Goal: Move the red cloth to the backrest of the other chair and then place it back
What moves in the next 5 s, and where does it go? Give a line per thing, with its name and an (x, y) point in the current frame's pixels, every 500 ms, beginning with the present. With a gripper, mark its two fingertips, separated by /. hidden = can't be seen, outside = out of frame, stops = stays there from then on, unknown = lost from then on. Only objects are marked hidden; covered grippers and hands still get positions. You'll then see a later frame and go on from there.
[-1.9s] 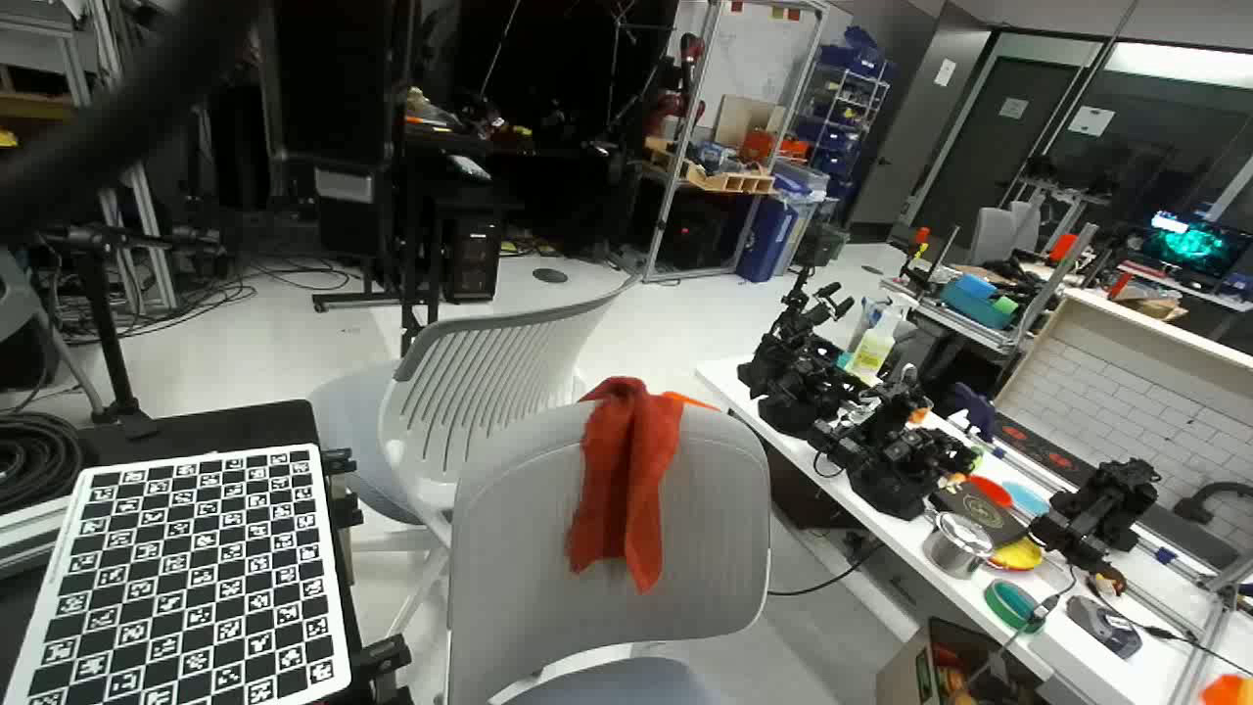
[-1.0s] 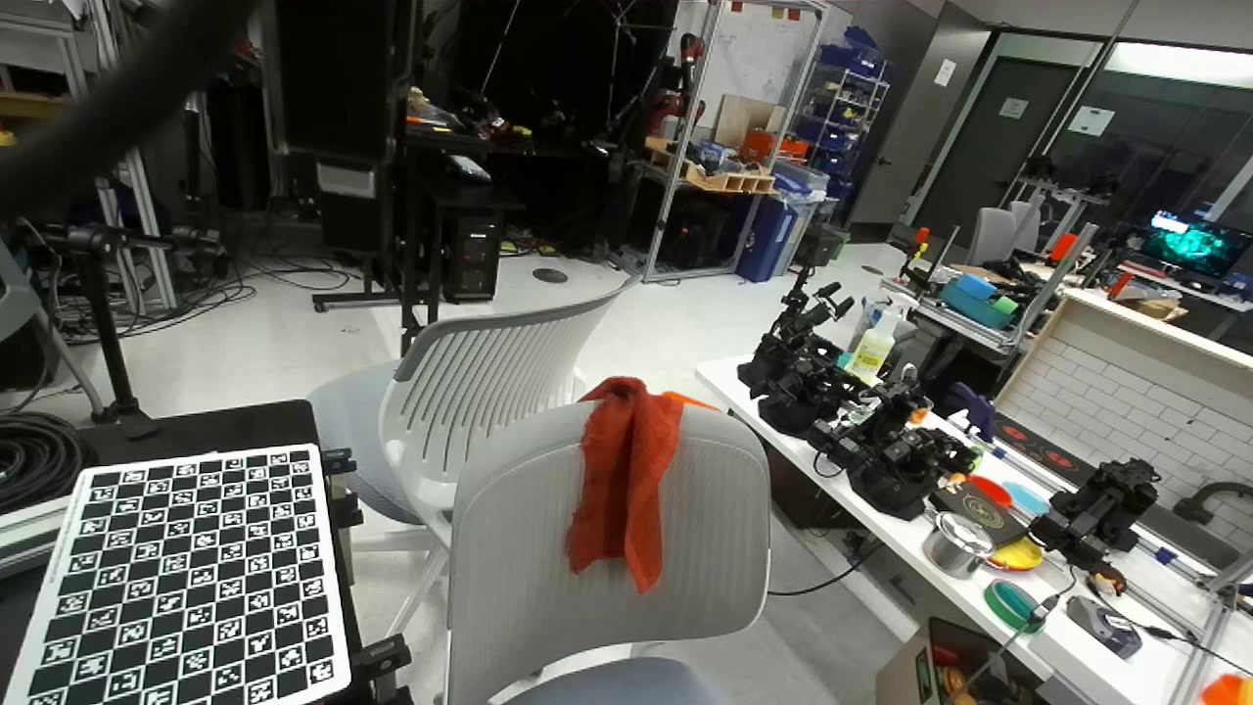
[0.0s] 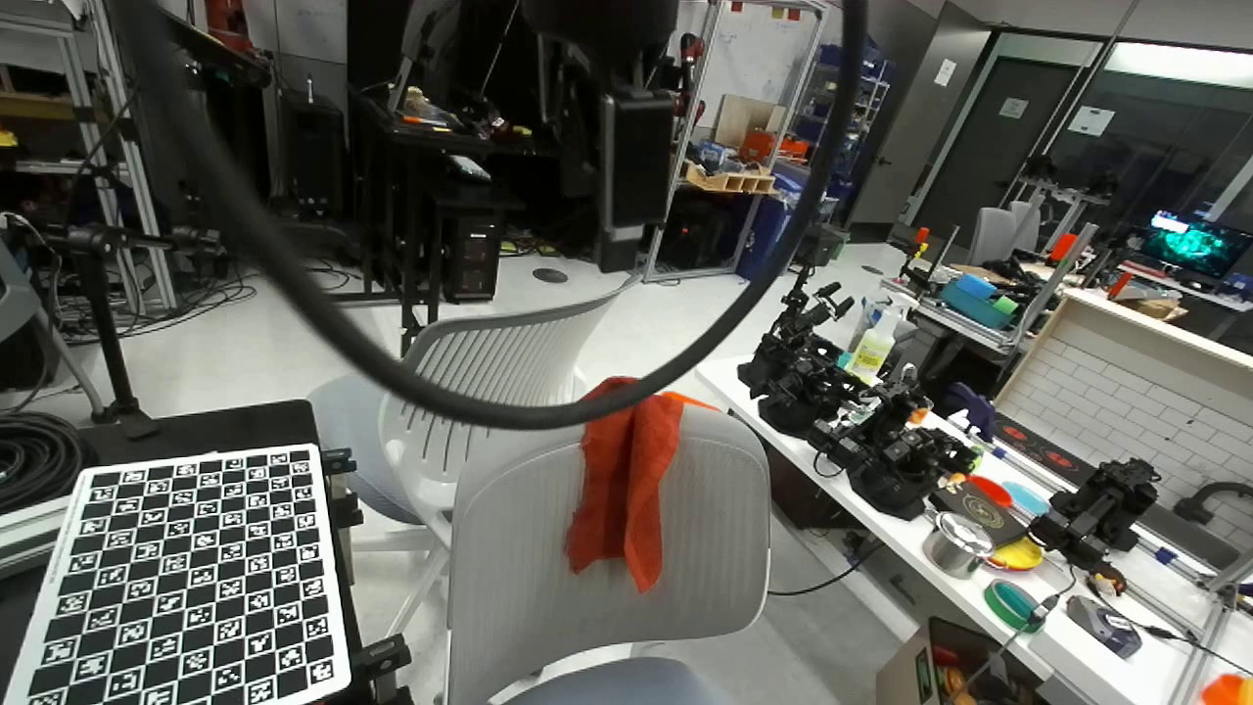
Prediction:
red cloth: (624, 476) (624, 476) (624, 476) (624, 476) (624, 476) (630, 472) (657, 439) (665, 354) (654, 242) (632, 218) (602, 252)
gripper: (617, 268)/(579, 200) (658, 296)/(631, 243) (674, 352)/(660, 303) (653, 383)/(645, 337) (643, 412)/(636, 371) (650, 404)/(647, 388) (677, 382)/(676, 379) (728, 268)/(726, 265) (711, 130)/(709, 128) (632, 138)/(630, 136) (603, 197)/(601, 195)

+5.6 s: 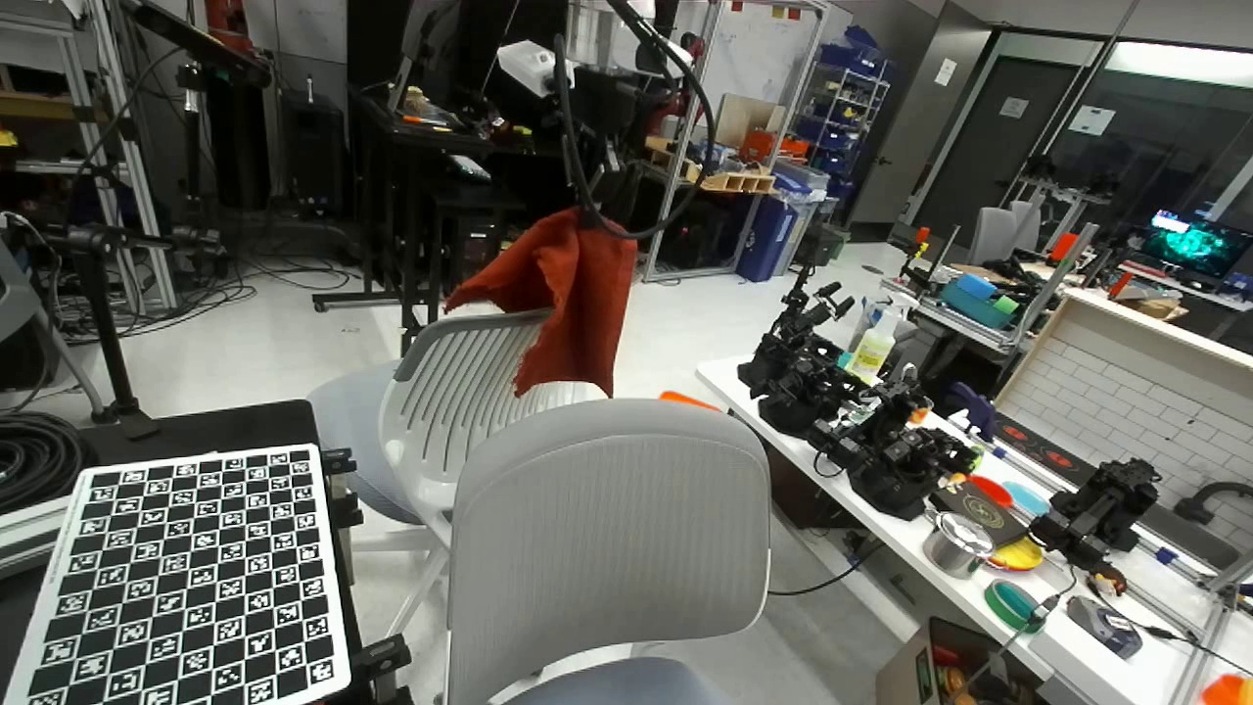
red cloth: (566, 292) (569, 311) (558, 331) (560, 333) (560, 333) (560, 333) (560, 334) (560, 337) (566, 333) (587, 310) (620, 286)
gripper: (588, 228)/(586, 226) (584, 238)/(582, 237) (586, 262)/(571, 251) (601, 233)/(568, 207) (595, 230)/(561, 195) (588, 247)/(556, 212) (579, 290)/(553, 254) (562, 304)/(541, 272) (563, 303)/(554, 291) (569, 292)/(568, 291) (633, 226)/(632, 224)

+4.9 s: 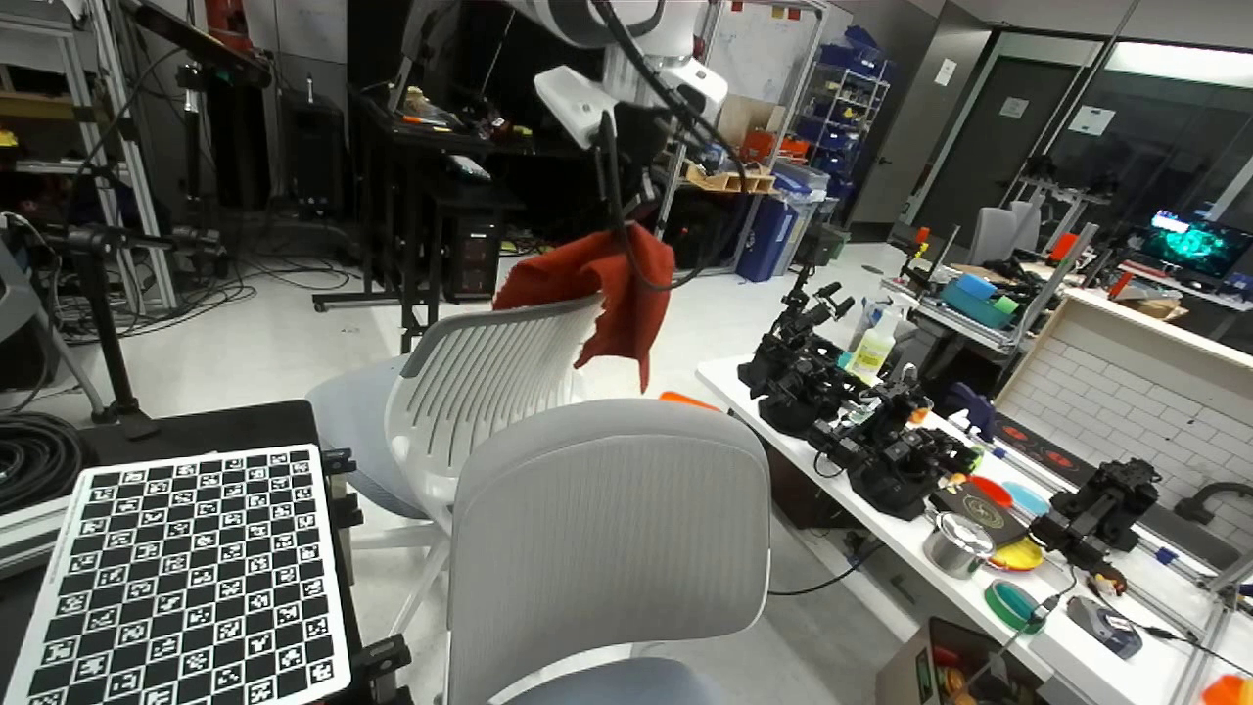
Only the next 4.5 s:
red cloth: (605, 290) (717, 259) (732, 299) (687, 344) (649, 343) (639, 338) (641, 345) (644, 372) (637, 406) (625, 418)
gripper: (620, 238)/(619, 237) (737, 157)/(736, 156) (771, 213)/(770, 211) (705, 277)/(703, 276) (660, 268)/(659, 266) (652, 261)/(650, 260) (658, 268)/(656, 267) (658, 299)/(657, 297) (645, 338)/(644, 337) (623, 350)/(622, 348)

